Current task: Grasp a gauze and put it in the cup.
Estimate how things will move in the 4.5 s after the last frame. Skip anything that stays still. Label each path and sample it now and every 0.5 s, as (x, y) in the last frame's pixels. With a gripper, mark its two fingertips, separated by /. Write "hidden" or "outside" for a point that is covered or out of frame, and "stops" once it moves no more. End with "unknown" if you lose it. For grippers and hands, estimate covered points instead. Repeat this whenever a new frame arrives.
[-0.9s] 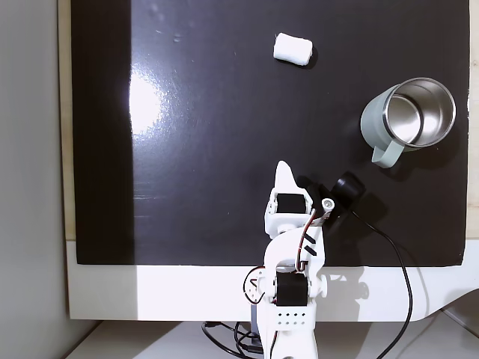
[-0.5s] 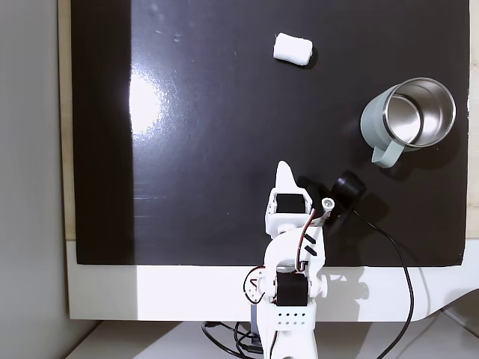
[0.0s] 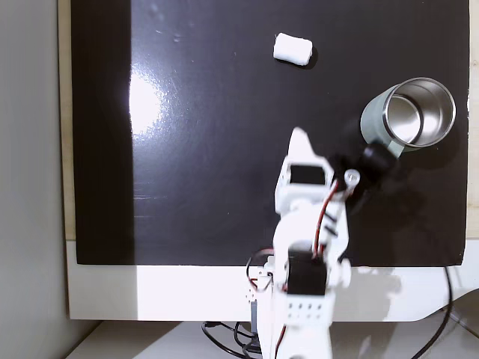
white gauze roll: (293, 49) (293, 49) (293, 49) (293, 49) (292, 55) hidden (392, 65) (459, 103) (427, 102) (405, 108)
gripper: (296, 133)/(296, 132) (298, 85)/(304, 46) (296, 70)/(303, 29) (295, 76)/(300, 38) (291, 79)/(295, 48) (292, 68)/(293, 62) (364, 63)/(368, 55) (473, 110)/outside (427, 104)/(431, 97) (416, 116)/(419, 109)

